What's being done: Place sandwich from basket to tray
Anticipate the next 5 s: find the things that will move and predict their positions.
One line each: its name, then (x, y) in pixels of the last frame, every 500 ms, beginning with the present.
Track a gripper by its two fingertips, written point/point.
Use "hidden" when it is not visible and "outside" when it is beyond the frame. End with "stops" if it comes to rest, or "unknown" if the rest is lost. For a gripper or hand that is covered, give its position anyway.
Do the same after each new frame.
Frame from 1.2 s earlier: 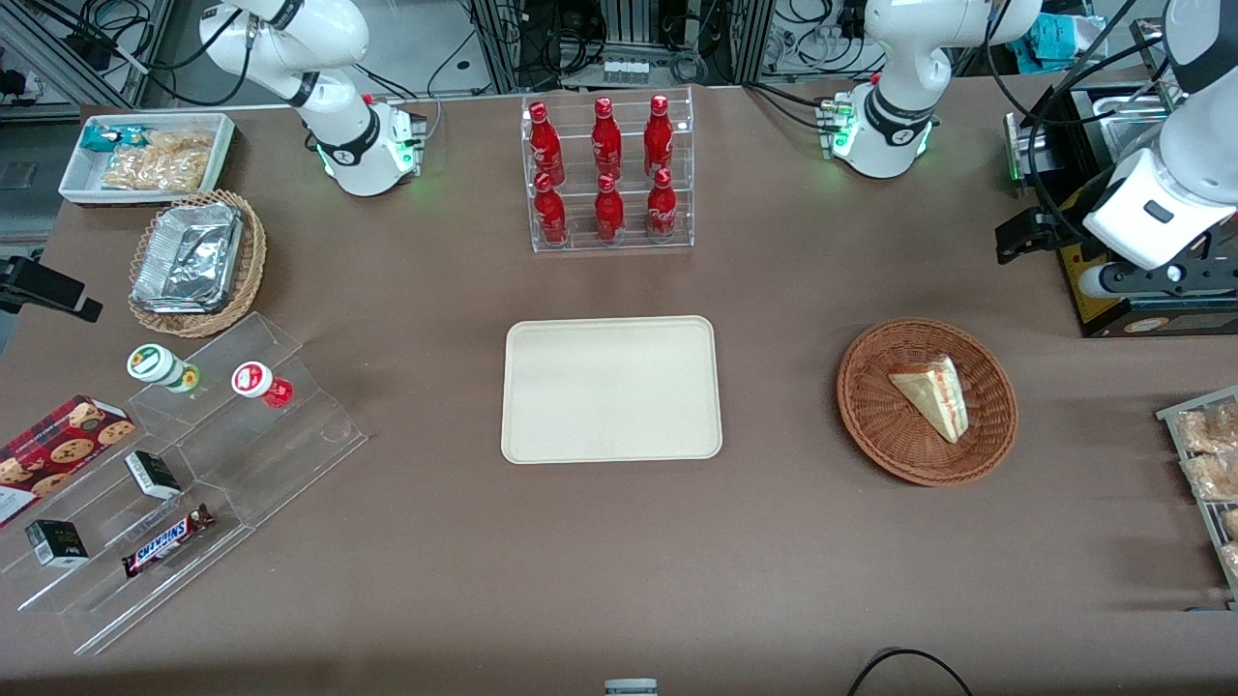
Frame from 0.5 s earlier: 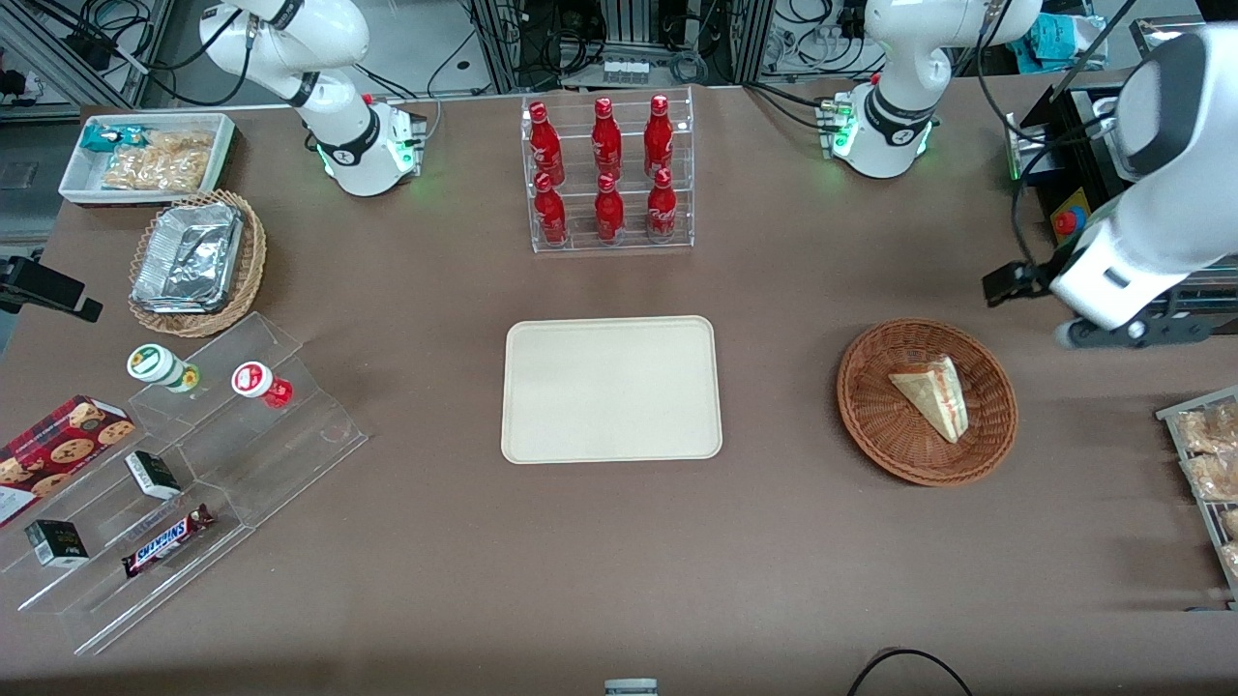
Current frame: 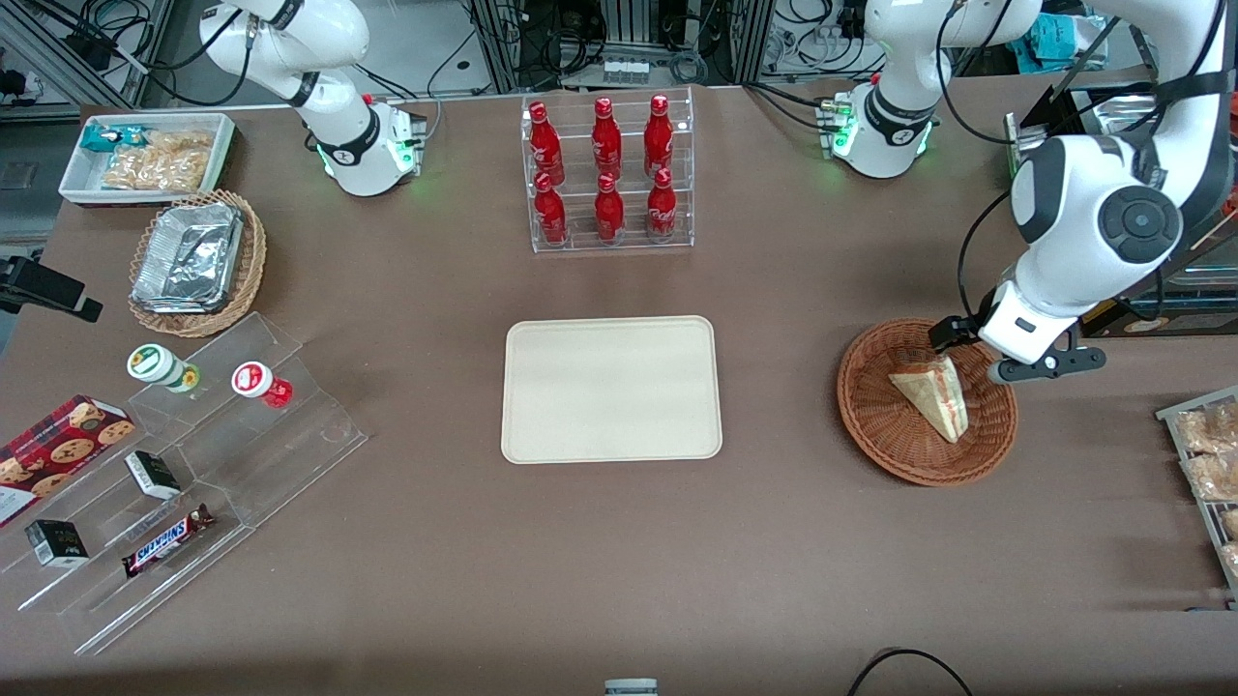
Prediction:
triangular sandwich: (934, 394) (934, 394) (934, 394) (930, 394) (858, 383) (713, 387) (641, 387) (614, 388) stops
gripper: (946, 344)/(1007, 334) (950, 368)/(995, 340) (935, 391)/(963, 358) (939, 378)/(949, 367) (860, 365)/(868, 362) (713, 363)/(721, 361) (642, 363)/(650, 362) (613, 367)/(621, 366) (593, 376)/(632, 368) (639, 375)/(692, 358) (750, 370)/(807, 356)

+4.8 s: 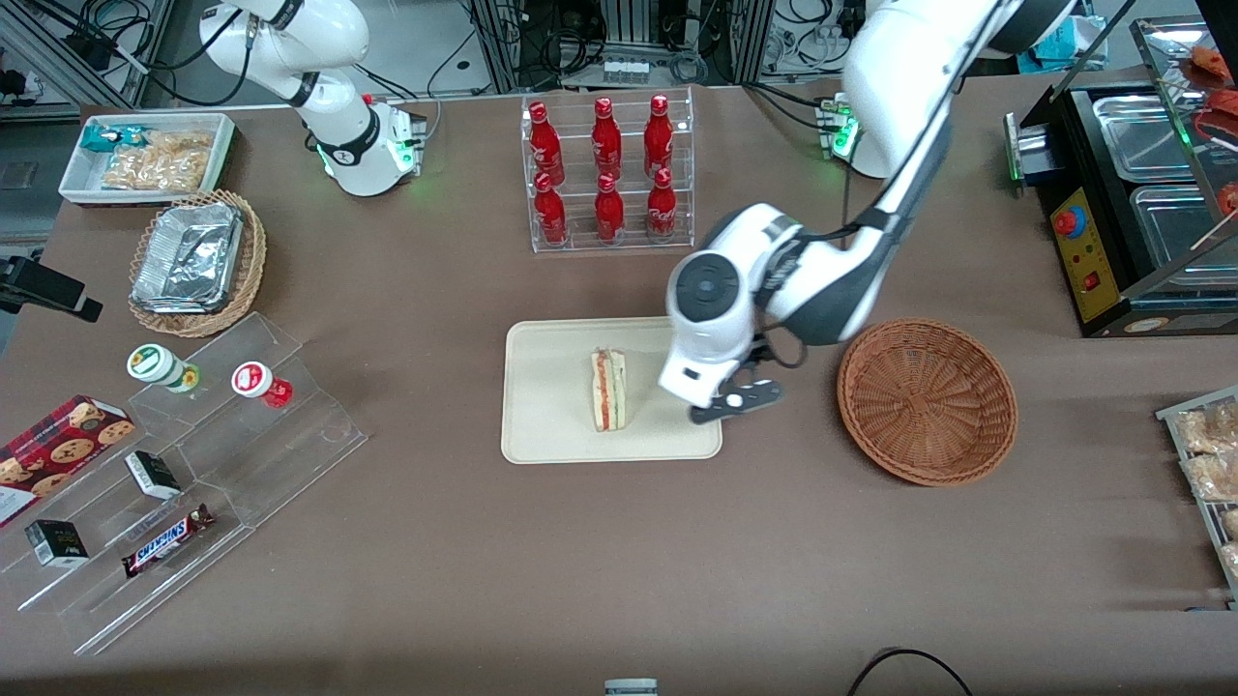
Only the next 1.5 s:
gripper: (699, 380)/(753, 363) (801, 347)/(862, 336) (898, 297)/(966, 293) (1019, 281)/(1099, 277)

